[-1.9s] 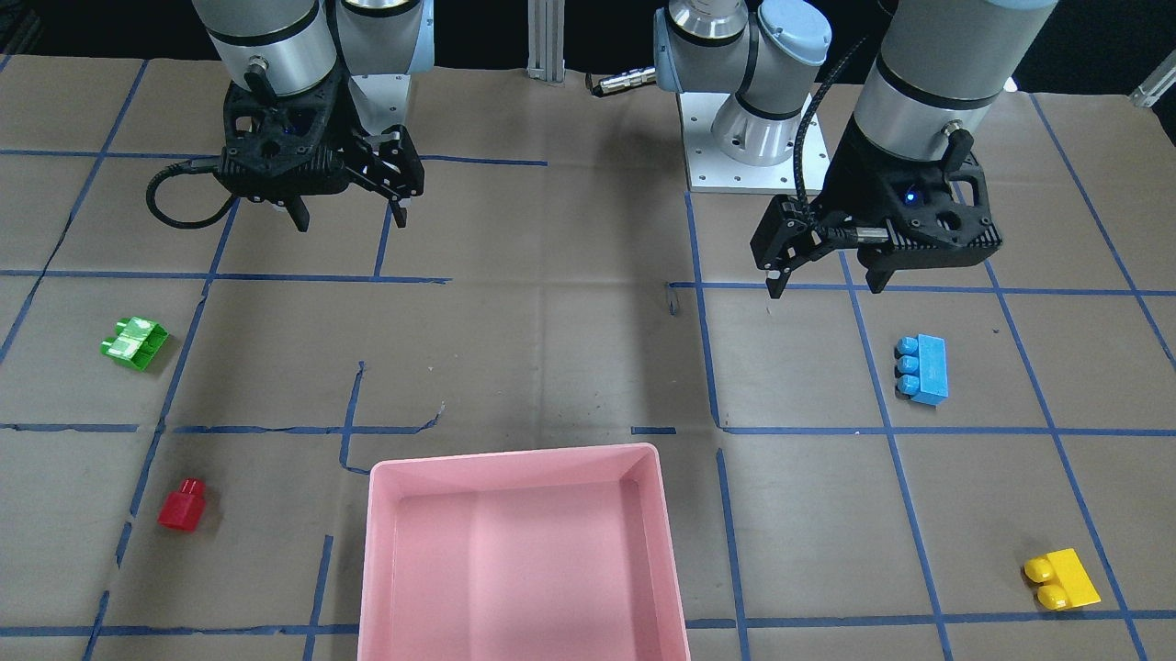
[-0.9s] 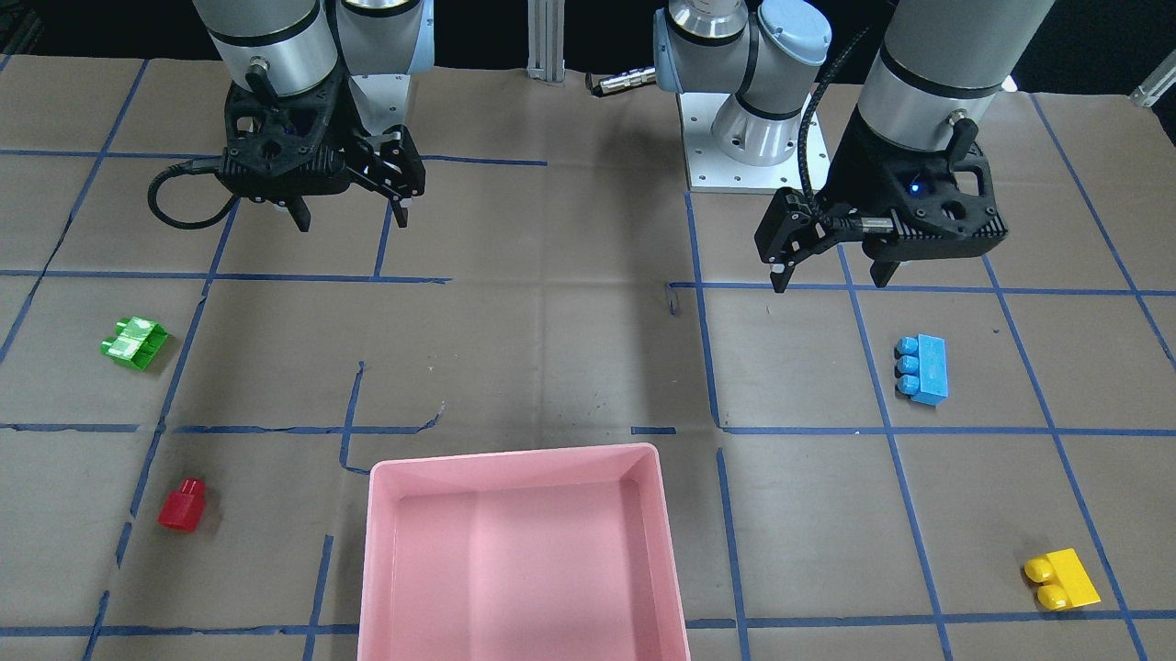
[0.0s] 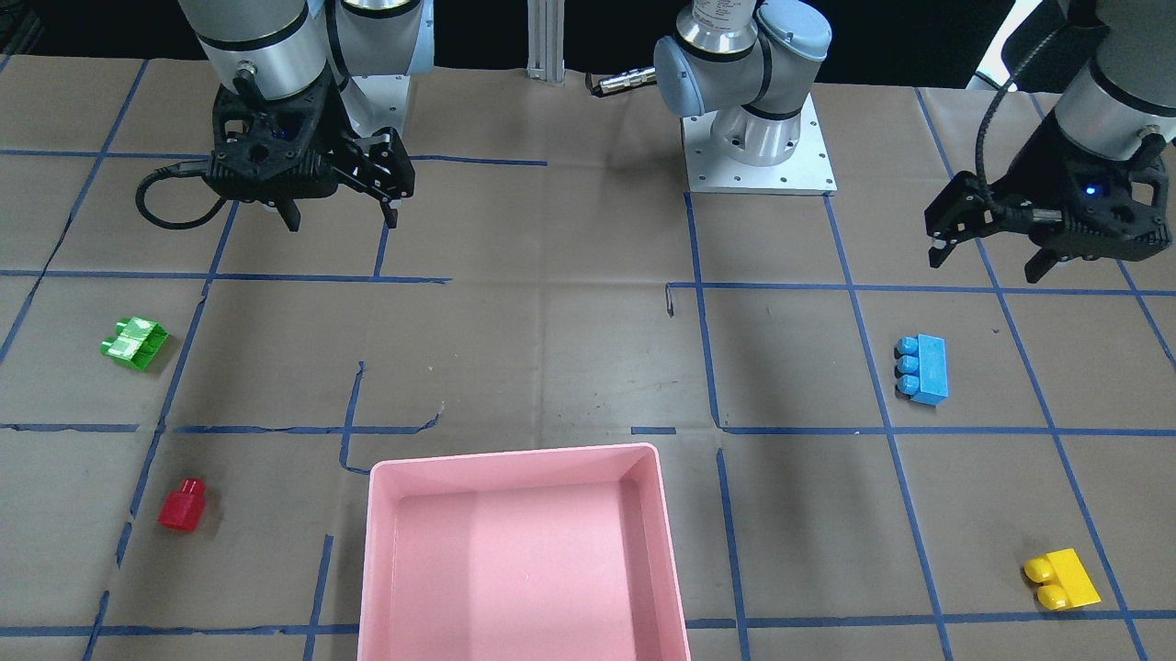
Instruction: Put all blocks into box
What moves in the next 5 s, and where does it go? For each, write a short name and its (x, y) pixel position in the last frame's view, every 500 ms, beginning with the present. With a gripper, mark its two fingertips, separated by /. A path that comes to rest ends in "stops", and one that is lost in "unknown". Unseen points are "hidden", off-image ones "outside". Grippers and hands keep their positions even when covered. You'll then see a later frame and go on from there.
green block: (134, 342) (134, 342) (134, 342) (134, 342) (134, 342) (134, 342) (134, 342) (133, 343) (130, 340) (125, 332) (82, 305)
robot's left gripper: (1019, 279)/(931, 265) (1056, 265)/(980, 242) (1055, 305)/(981, 281) (1025, 354)/(956, 330) (986, 389)/(922, 367) (964, 401)/(903, 379) (947, 392)/(889, 370) (942, 388)/(885, 366) (942, 384)/(887, 363) (943, 382)/(891, 362) (935, 382)/(898, 368)
robot's right gripper: (390, 223)/(301, 226) (267, 237)/(172, 247) (113, 231)/(13, 234) (77, 269)/outside (128, 292)/(64, 278) (142, 326)/(81, 312) (149, 339)/(90, 325) (160, 345)/(103, 332) (158, 346)/(111, 335) (154, 338)/(116, 330) (110, 308)/(66, 300)

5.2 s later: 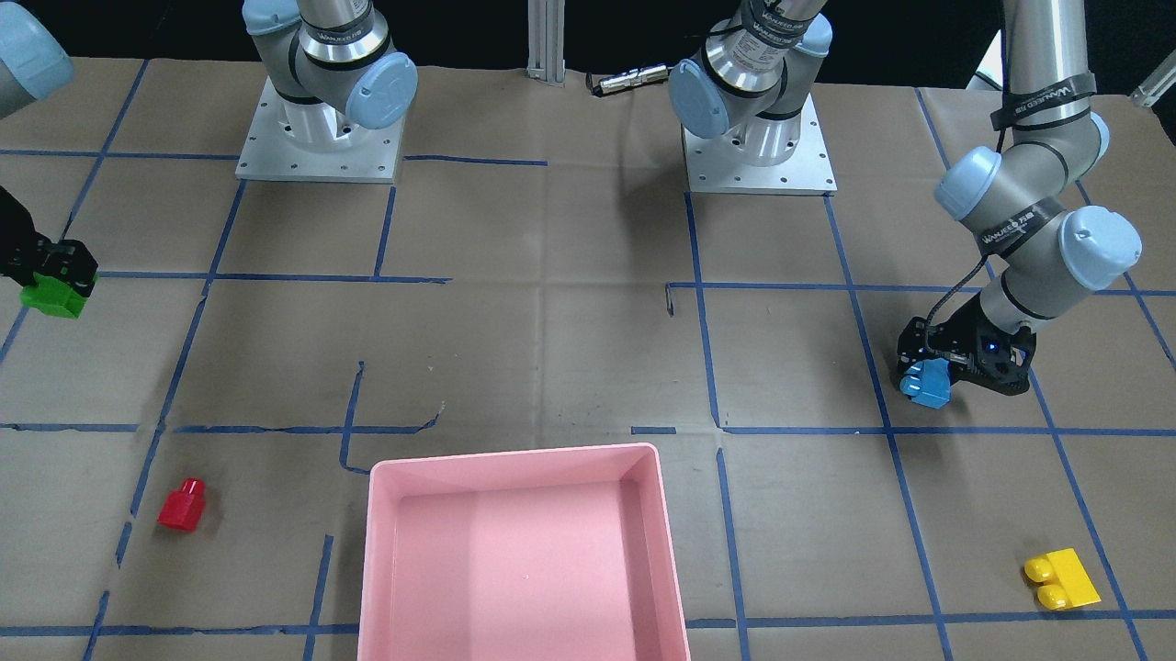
green block: (57, 290) (190, 376) (322, 463) (409, 510) (463, 528) (517, 546) (545, 556) (543, 555) (536, 552) (528, 549) (520, 545)
blue block: (926, 373) (999, 362) (1072, 352) (1039, 388) (929, 460) (819, 532) (717, 572) (625, 576) (605, 587) (614, 602) (623, 616)
robot's left gripper: (938, 382)/(901, 369) (997, 385)/(954, 373) (1100, 364)/(1051, 356) (1073, 385)/(1020, 384) (982, 492)/(925, 498) (876, 555)/(819, 566) (722, 574)/(665, 588) (637, 560)/(580, 574) (650, 568)/(565, 588) (820, 538)/(729, 552) (1024, 518)/(937, 531)
robot's right gripper: (91, 295)/(42, 289) (122, 311)/(62, 314) (313, 419)/(250, 433) (482, 510)/(423, 525) (526, 522)/(458, 539) (524, 516)/(435, 538) (402, 441)/(308, 455) (246, 381)/(156, 382) (206, 432)/(127, 425) (228, 477)/(157, 469) (228, 493)/(157, 486)

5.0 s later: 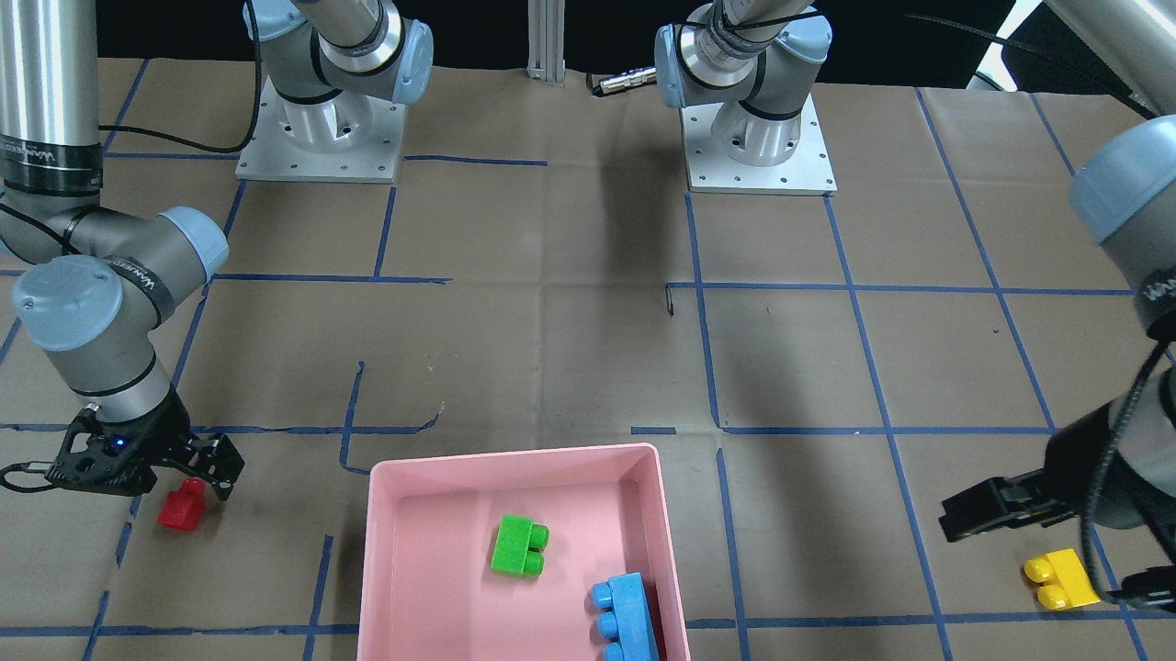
red block: (182, 505) (182, 505) (192, 494) (231, 452) (269, 410) (288, 389) hidden hidden hidden hidden (544, 501)
yellow block: (1060, 578) (1060, 578) (1060, 578) (1060, 578) (1060, 578) (1061, 578) (1061, 576) (1062, 575) (1071, 574) (1083, 572) (1095, 571)
robot's left gripper: (1032, 517)/(945, 531) (1164, 524)/(1086, 550) (1174, 570)/(1104, 595) (1126, 578)/(1060, 600) (1116, 588)/(1052, 605) (1105, 592)/(1044, 608) (1093, 589)/(1034, 604) (1073, 592)/(1041, 601) (1067, 596)/(1055, 599) (1088, 602)/(1080, 604) (1085, 600)/(1076, 602)
robot's right gripper: (227, 494)/(157, 487) (217, 503)/(154, 496) (197, 503)/(170, 501) (170, 441)/(140, 439) (230, 369)/(196, 368) (414, 432)/(380, 431) (560, 506)/(527, 503) (594, 514)/(518, 510) (583, 515)/(494, 513) (469, 428)/(369, 422) (349, 234)/(249, 219)

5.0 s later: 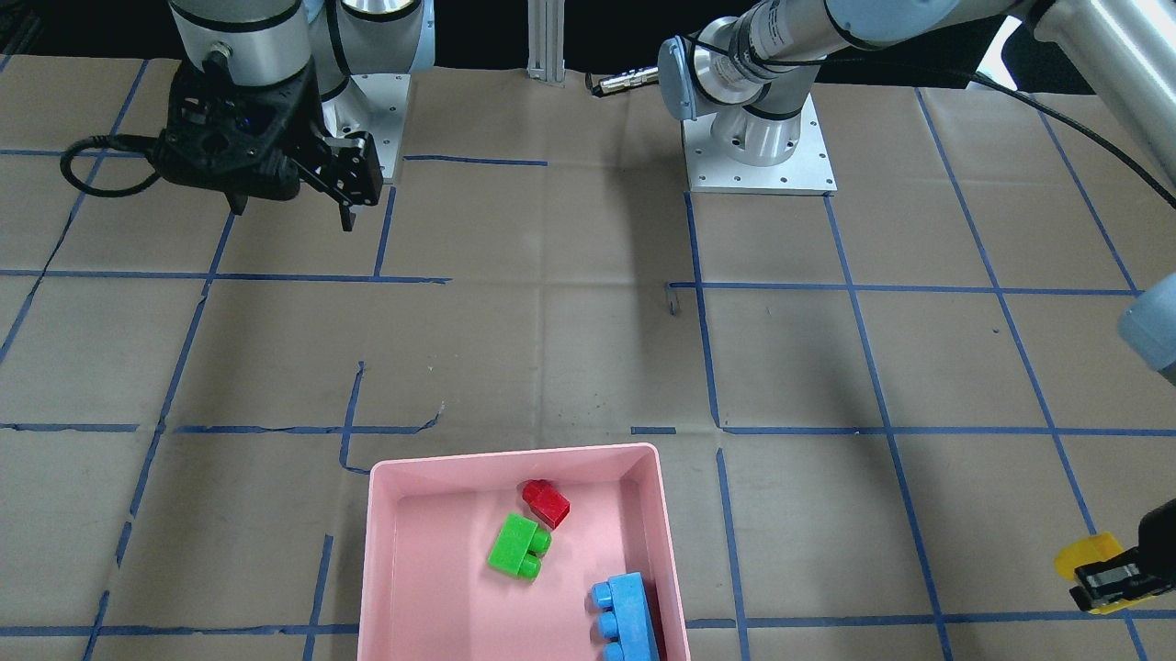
yellow block: (1095, 571) hidden hidden hidden hidden hidden (573, 536) stops
robot's left gripper: (1082, 598)/(1072, 600) (925, 582)/(914, 585) (706, 565)/(696, 568) (623, 581)/(613, 584) (608, 573)/(561, 587) (696, 527)/(610, 551) (835, 403)/(744, 408) (861, 292)/(774, 285) (849, 267)/(762, 257) stops
robot's right gripper: (346, 232)/(246, 217) (317, 229)/(224, 218) (332, 225)/(239, 220) (347, 223)/(256, 221) stops

